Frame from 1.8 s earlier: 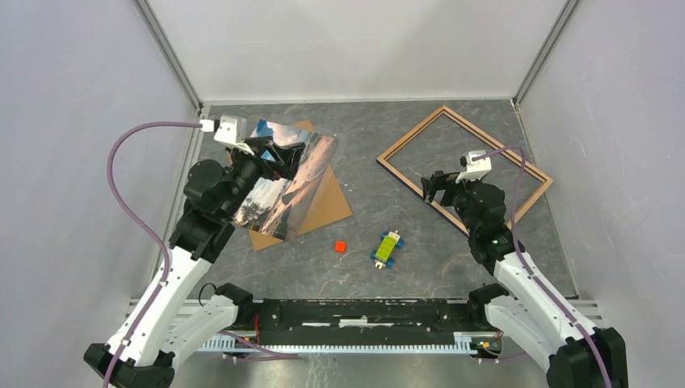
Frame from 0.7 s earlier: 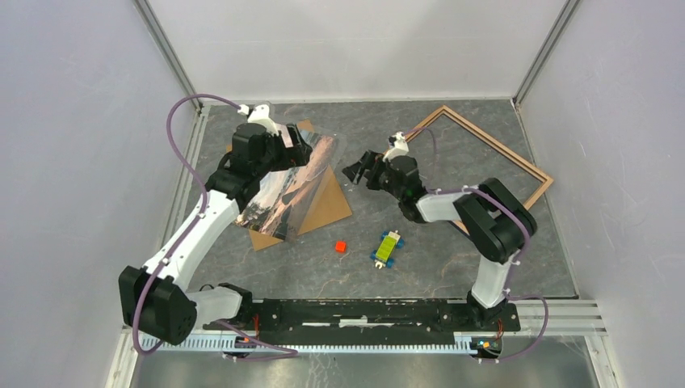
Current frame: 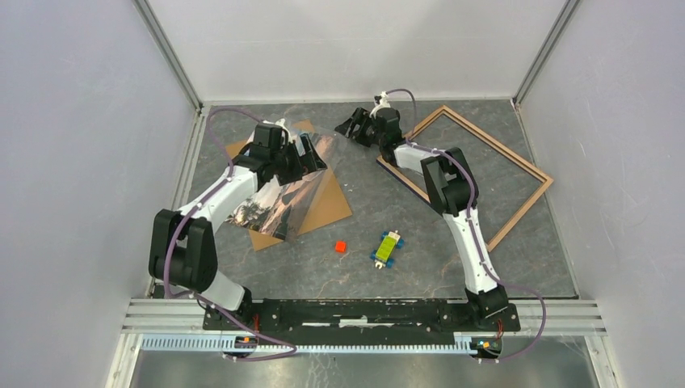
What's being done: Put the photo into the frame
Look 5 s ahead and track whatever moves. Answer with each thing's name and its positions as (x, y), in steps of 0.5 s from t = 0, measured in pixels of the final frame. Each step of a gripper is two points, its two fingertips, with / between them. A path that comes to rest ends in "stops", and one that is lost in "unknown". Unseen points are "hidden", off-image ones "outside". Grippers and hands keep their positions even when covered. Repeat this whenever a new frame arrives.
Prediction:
wooden picture frame: (466, 174) (466, 174) (466, 174) (469, 180) (472, 187) (472, 189) (472, 189) (472, 189) (472, 189) (470, 188) (462, 186)
robot's left gripper: (302, 176)/(324, 166) (287, 191)/(307, 174) (286, 198)/(305, 180) (280, 199)/(300, 181) (267, 197)/(287, 179) (267, 199)/(288, 181) (268, 198)/(288, 181) (268, 199)/(288, 181) (268, 198)/(288, 180) (274, 194)/(294, 177) (280, 192)/(300, 174)
robot's right gripper: (336, 130)/(350, 135) (333, 127)/(344, 132) (338, 133)/(347, 137) (352, 150)/(360, 154) (355, 167)/(363, 171) (355, 165)/(365, 169) (350, 171)/(358, 176) (356, 167)/(368, 169) (360, 168)/(376, 168) (398, 157)/(422, 161) (385, 160)/(405, 164)

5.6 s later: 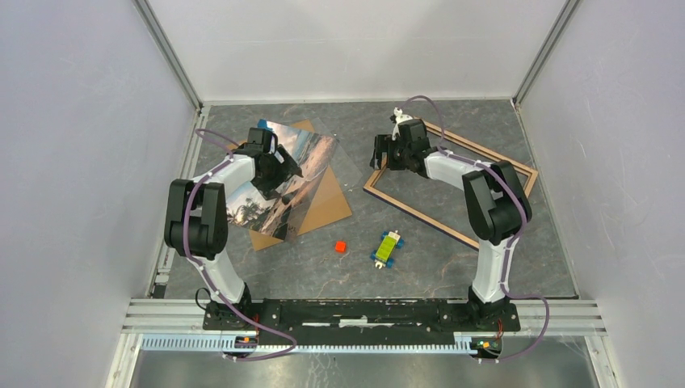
clear plastic sheet: (298, 180) (298, 180) (298, 180) (298, 179) (299, 177) (299, 177) (299, 177) (299, 177) (300, 175) (313, 167) (361, 172)
robot's left gripper: (281, 194)/(300, 176) (279, 196)/(297, 177) (279, 196)/(297, 176) (280, 195)/(297, 176) (285, 195)/(302, 175) (294, 196)/(313, 178) (285, 197)/(305, 180) (285, 197)/(305, 180) (286, 196)/(306, 179) (287, 185)/(310, 171) (306, 162)/(331, 156)
robot's right gripper: (372, 164)/(394, 163) (346, 156)/(365, 156) (344, 163)/(362, 163) (340, 163)/(354, 164) (348, 164)/(360, 167) (361, 163)/(377, 163) (348, 163)/(362, 163) (344, 167)/(353, 169) (342, 173)/(347, 176) (352, 174)/(352, 174) (410, 174)/(410, 174)

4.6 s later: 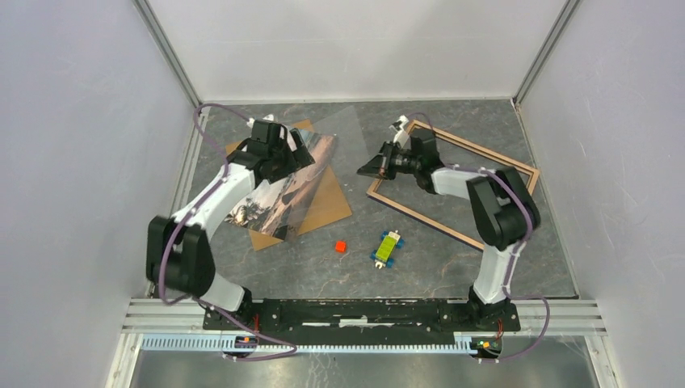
clear plastic sheet: (316, 165) (373, 173) (430, 181) (444, 183) (448, 183) (450, 184) stops
robot's left gripper: (288, 173)/(313, 161) (310, 165)/(336, 161) (322, 176)/(348, 175) (332, 176)/(356, 176) (330, 188)/(355, 191) (329, 187)/(355, 191) (329, 188)/(355, 192) (331, 189)/(357, 193) stops
robot's right gripper: (360, 172)/(360, 172) (422, 178)/(422, 178) (457, 197)/(457, 197) (472, 201)/(472, 201) (481, 203)/(481, 203) (486, 203)/(486, 203) (488, 208)/(488, 208) (491, 208)/(491, 208) (493, 210)/(493, 210) stops

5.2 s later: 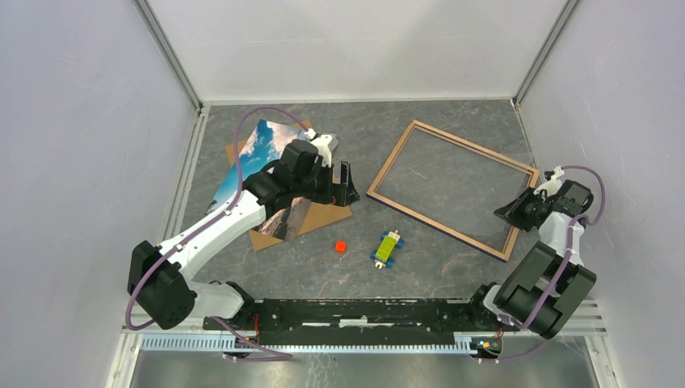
robot's left gripper: (332, 193)/(358, 197) (334, 196)/(360, 200) (335, 197)/(361, 202) (335, 197)/(361, 202) (335, 198)/(361, 203) (333, 196)/(359, 201) (313, 190)/(343, 193) (267, 192)/(297, 186) (270, 200)/(298, 191) (286, 183)/(314, 179) (292, 179)/(320, 178)
robot's right gripper: (496, 211)/(496, 211) (497, 212)/(497, 212) (497, 213)/(497, 213) (495, 210)/(497, 212) (494, 205)/(513, 218) (497, 201)/(524, 214) (434, 188)/(461, 188) (346, 165)/(364, 162) (330, 133)/(344, 137) (331, 137)/(338, 140) (324, 141)/(325, 141)

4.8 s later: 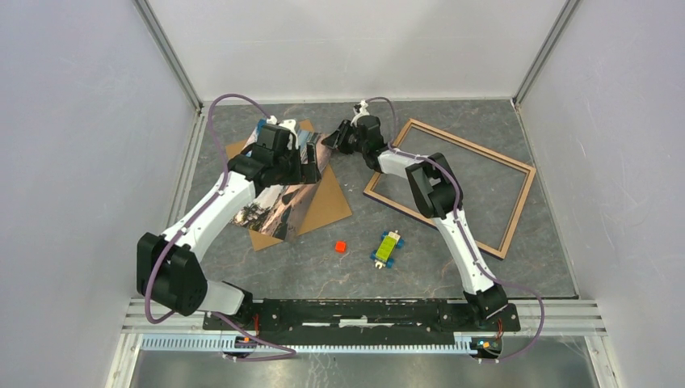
landscape photo with white back: (274, 177) (287, 181) (348, 149) (483, 122) (523, 178) (487, 211) (470, 207) (460, 194) (455, 188) stops
robot's right gripper: (324, 142)/(327, 143) (328, 138)/(328, 138) (388, 103)/(388, 103) (539, 84)/(539, 84) (501, 82)/(501, 82) (415, 176)/(415, 176) (394, 174)/(394, 174) (392, 170)/(392, 170) (391, 164)/(391, 164) stops

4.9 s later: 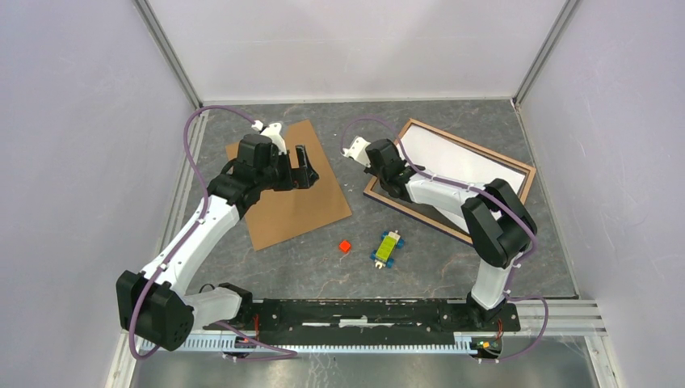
brown backing board: (286, 183) (286, 183) (286, 183) (286, 183) (286, 183) (286, 183) (286, 183) (291, 179) (297, 176) (314, 178) (325, 182)
robot's left gripper: (290, 177)/(317, 176) (290, 177)/(317, 176) (290, 177)/(317, 175) (289, 176)/(316, 174) (281, 182)/(309, 178) (242, 212)/(265, 196) (240, 224)/(258, 203) (254, 216)/(268, 193) (257, 214)/(268, 191) (274, 215)/(287, 193) (288, 219)/(299, 197)
robot's right gripper: (394, 162)/(394, 162) (397, 166)/(401, 160) (394, 183)/(409, 166) (363, 179)/(386, 169) (331, 167)/(349, 164) (321, 169)/(340, 163) (334, 171)/(351, 166) (325, 177)/(341, 171) (332, 175)/(347, 176) (348, 168)/(363, 170) (359, 174)/(377, 170)

